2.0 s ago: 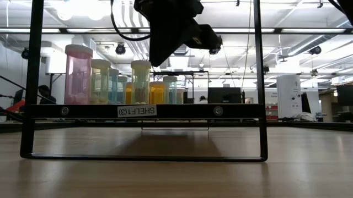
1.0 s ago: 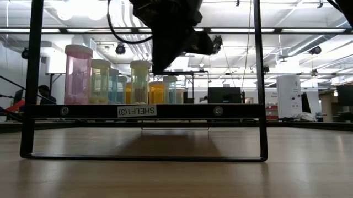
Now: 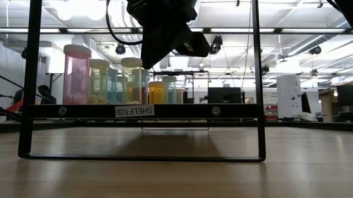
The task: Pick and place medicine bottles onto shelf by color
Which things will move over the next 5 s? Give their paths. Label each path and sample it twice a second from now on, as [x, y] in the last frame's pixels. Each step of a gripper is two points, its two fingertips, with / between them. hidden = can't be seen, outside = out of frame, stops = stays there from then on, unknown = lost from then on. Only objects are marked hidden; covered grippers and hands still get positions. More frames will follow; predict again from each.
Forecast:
robot's right gripper: [146, 67]/[146, 67] [150, 60]/[150, 60] [158, 73]/[158, 73] [156, 73]/[156, 73] [147, 71]/[147, 71] [141, 68]/[141, 68] [149, 48]/[149, 48] outside outside outside outside

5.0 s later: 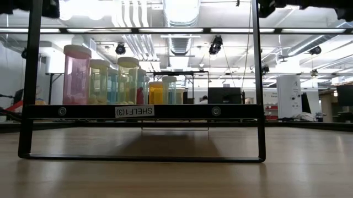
robot's left gripper: outside [64, 4]/[64, 4] [65, 19]/[65, 19] [66, 22]/[66, 22] stops
robot's right gripper: outside outside [267, 7]/[267, 7] [268, 6]/[268, 6] [268, 7]/[268, 7] [265, 22]/[265, 22] [262, 56]/[262, 56] [277, 66]/[277, 66] [280, 55]/[280, 55] [283, 66]/[283, 66] [281, 61]/[281, 61]

